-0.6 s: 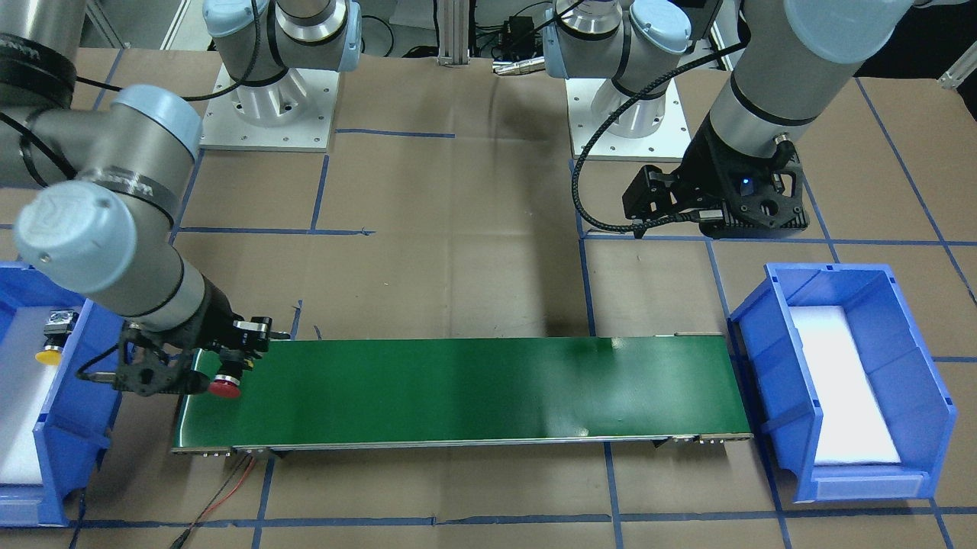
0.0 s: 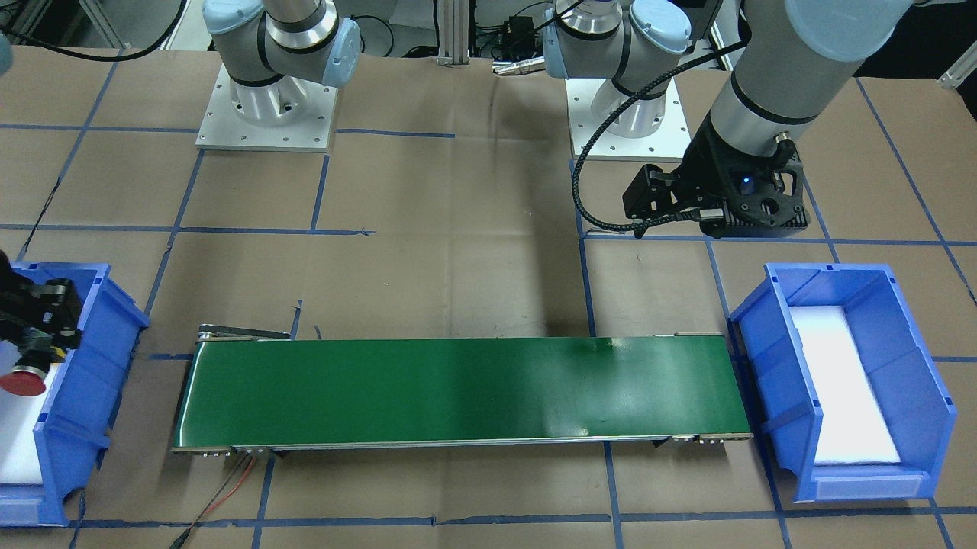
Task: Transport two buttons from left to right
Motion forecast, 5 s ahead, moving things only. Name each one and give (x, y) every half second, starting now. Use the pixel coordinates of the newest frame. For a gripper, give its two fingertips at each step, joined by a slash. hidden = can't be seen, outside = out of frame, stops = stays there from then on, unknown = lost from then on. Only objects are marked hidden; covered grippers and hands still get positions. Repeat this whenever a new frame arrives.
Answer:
red push button: (27, 369) (17, 388) (6, 408) (12, 414) (26, 412) stops
robot's right gripper: (75, 342)/(38, 345) (10, 362)/outside (18, 385)/outside (42, 394)/(16, 397) (46, 391)/(19, 393) (40, 387)/outside outside (82, 246)/(1, 235) (231, 174)/(155, 163) (266, 170)/(193, 158) (284, 173)/(211, 161)

